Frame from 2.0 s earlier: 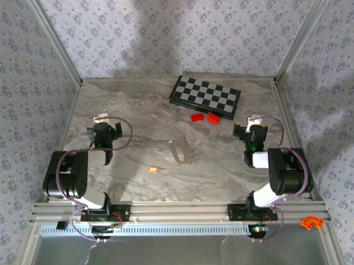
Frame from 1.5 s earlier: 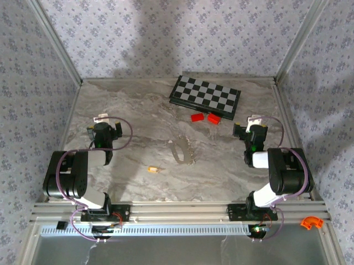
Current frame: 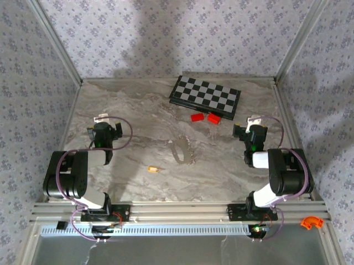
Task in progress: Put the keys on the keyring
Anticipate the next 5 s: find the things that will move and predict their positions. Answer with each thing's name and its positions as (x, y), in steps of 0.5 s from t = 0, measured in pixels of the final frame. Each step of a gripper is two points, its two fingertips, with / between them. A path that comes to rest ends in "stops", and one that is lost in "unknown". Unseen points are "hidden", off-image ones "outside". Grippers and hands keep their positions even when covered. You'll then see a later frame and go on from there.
robot's left gripper: (95, 127)/(114, 124) (94, 124)/(115, 121) (112, 126)/(131, 122) (151, 143)/(166, 148) (174, 154)/(187, 160) (187, 159)/(194, 162) (188, 161)/(193, 163) (187, 162)/(191, 164) stops
robot's right gripper: (239, 125)/(258, 126) (237, 115)/(258, 117) (221, 118)/(242, 119) (204, 147)/(222, 146) (213, 146)/(230, 149) (217, 148)/(234, 151) (218, 149)/(234, 153) (219, 149)/(235, 153) (220, 148)/(236, 153) stops

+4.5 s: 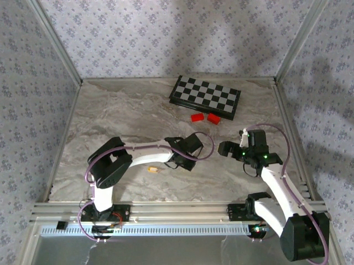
metal keyring plate with small rings: hidden hidden hidden hidden (191, 151) (189, 157) (187, 162) (185, 166) stops
robot's left gripper: (188, 163)/(190, 164) (189, 163)/(189, 163) (184, 152)/(184, 152) (181, 144)/(181, 144) (185, 148)/(185, 148) (185, 153)/(185, 153) (184, 155)/(184, 155) (182, 152)/(182, 152) (183, 151)/(183, 151) (181, 152)/(181, 152) (181, 158)/(181, 158)
robot's right gripper: (220, 148)/(237, 152) (221, 147)/(238, 151) (219, 141)/(235, 143) (208, 145)/(221, 136) (203, 149)/(209, 139) (198, 152)/(201, 146) (188, 162)/(190, 155) (185, 165)/(187, 158) (186, 164)/(189, 156) (185, 167)/(187, 159) (192, 163)/(195, 155)

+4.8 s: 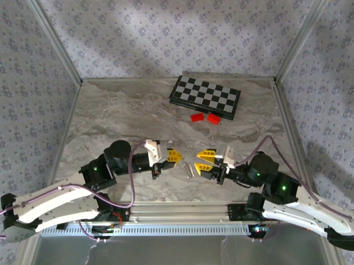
metal keyring plate with small rings: (186, 167) (186, 169) (186, 172) (184, 170) (183, 168) (183, 167) (184, 166) (181, 167) stops
robot's left gripper: (181, 156)/(181, 156) (181, 161)/(181, 162) (182, 163)/(182, 163) (182, 164)/(182, 164) (181, 156)/(183, 166) (177, 151)/(181, 167) (175, 154)/(179, 166) (177, 151)/(180, 160) (179, 156)/(180, 159) (180, 159)/(180, 159) (180, 159)/(180, 159)
robot's right gripper: (194, 164)/(197, 156) (189, 167)/(191, 159) (186, 168)/(187, 161) (185, 166)/(185, 164) (186, 161)/(186, 161) (187, 156)/(187, 156) (188, 155)/(188, 155) (185, 158)/(185, 158) (184, 160)/(184, 160) (184, 160)/(184, 160) (188, 167)/(191, 155)

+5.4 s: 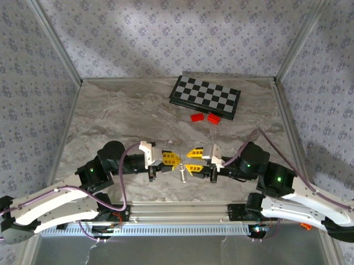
metal keyring plate with small rings: (182, 168) (182, 172) (182, 170) (180, 171) (179, 172) (179, 171) (177, 169) (169, 165) (159, 160) (153, 160) (147, 159)
robot's left gripper: (180, 159)/(180, 159) (180, 160)/(180, 160) (177, 157)/(178, 164) (178, 159)/(179, 164) (179, 160)/(179, 163) (179, 162)/(179, 163) (176, 160)/(176, 160) (170, 154)/(170, 154) (155, 149)/(155, 149) (147, 149)/(147, 149) (140, 149)/(140, 150)
robot's right gripper: (185, 165)/(187, 156) (183, 161)/(183, 161) (183, 162)/(183, 161) (182, 164)/(182, 164) (182, 165)/(182, 165) (182, 166)/(182, 166) (181, 171)/(182, 161) (188, 156)/(195, 142) (180, 157)/(189, 150) (167, 164)/(175, 160) (158, 169)/(164, 166)

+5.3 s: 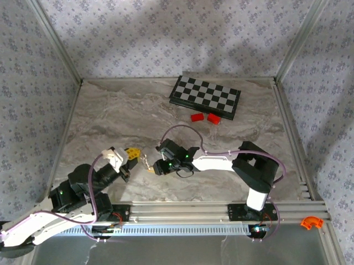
metal keyring plate with small rings: (144, 159) (144, 162) (143, 164) (142, 162) (142, 159) (143, 159) (144, 163) (151, 166) stops
key with yellow tag: (154, 169) (154, 169) (154, 169) (154, 169) (154, 169) (155, 169) (173, 168) (186, 174) (192, 177) stops
robot's left gripper: (139, 150)/(139, 150) (138, 151)/(138, 151) (137, 151)/(137, 151) (137, 151)/(137, 151) (137, 151)/(137, 151) (137, 151)/(137, 151) (139, 151)/(139, 151) (146, 154)/(146, 154) (150, 157)/(150, 157) stops
robot's right gripper: (156, 169)/(162, 167) (155, 170)/(160, 168) (155, 169)/(159, 168) (156, 168)/(160, 167) (157, 168)/(160, 167) (158, 166)/(159, 166) (177, 163)/(178, 163) (192, 173)/(192, 173) (193, 177)/(194, 176) (194, 175)/(202, 172) (192, 177)/(198, 174)

